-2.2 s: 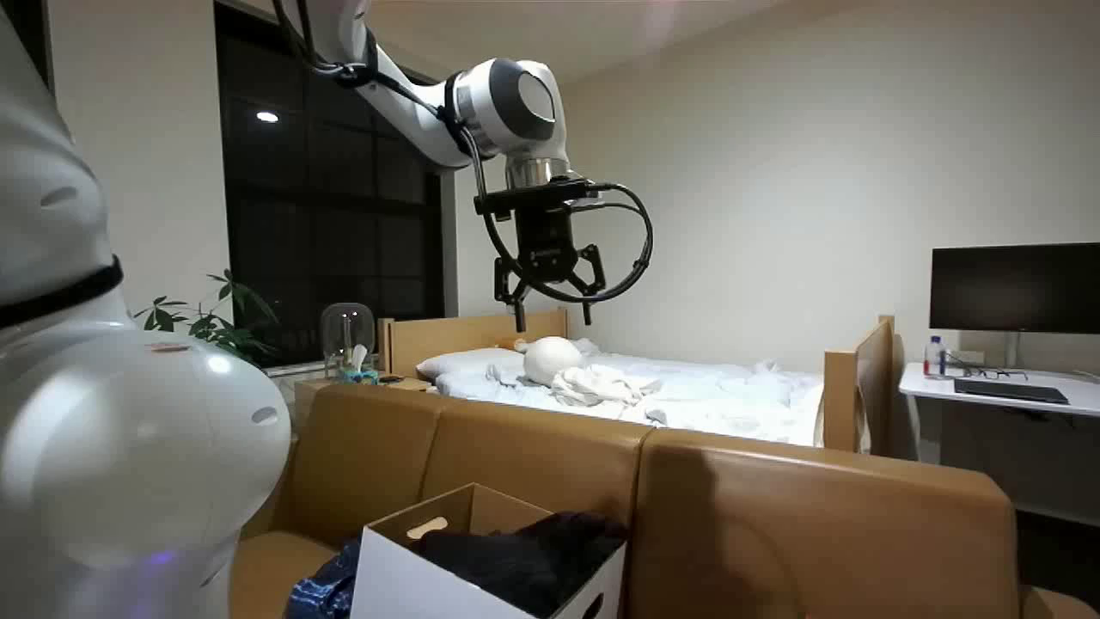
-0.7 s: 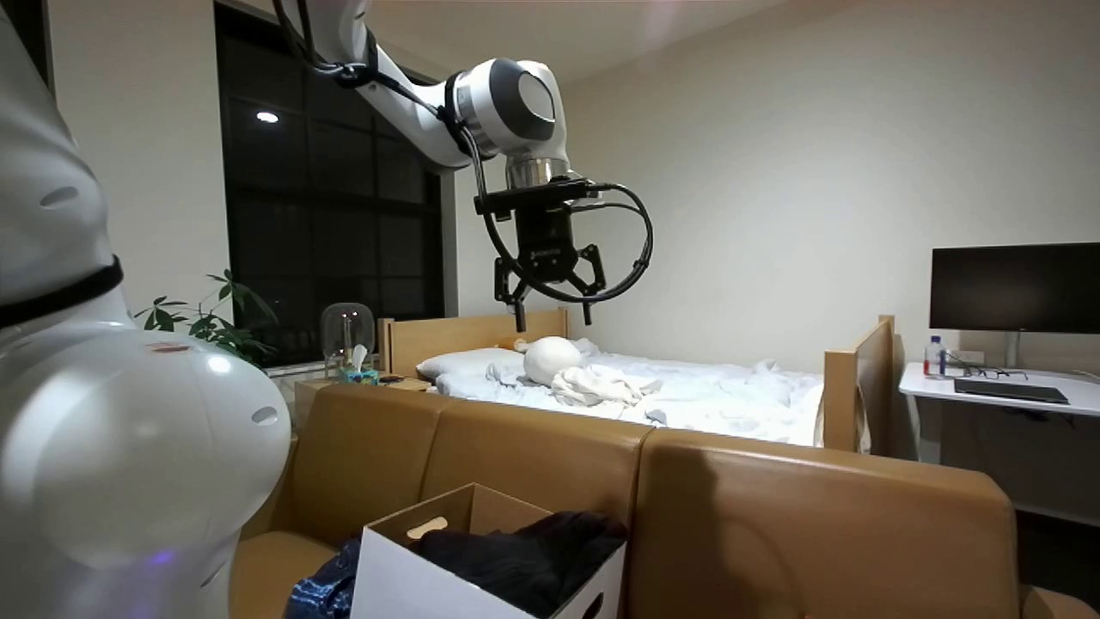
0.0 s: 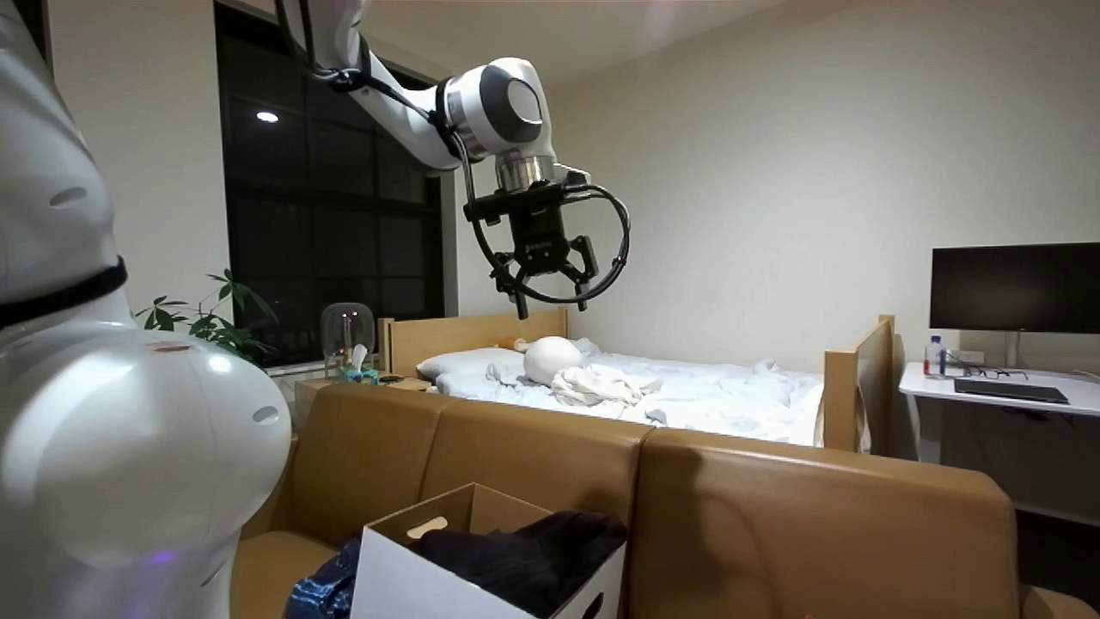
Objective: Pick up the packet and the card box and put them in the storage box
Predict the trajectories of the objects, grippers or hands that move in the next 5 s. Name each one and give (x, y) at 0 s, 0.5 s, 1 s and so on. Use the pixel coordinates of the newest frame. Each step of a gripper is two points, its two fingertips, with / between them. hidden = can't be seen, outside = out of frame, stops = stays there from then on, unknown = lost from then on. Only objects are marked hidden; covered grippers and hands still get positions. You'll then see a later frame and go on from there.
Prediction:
gripper: (581, 311)/(527, 319) (643, 342)/(595, 345) (736, 395)/(686, 391) (758, 422)/(710, 415) (750, 452)/(705, 440) (783, 591)/(750, 564) outside outside outside outside outside

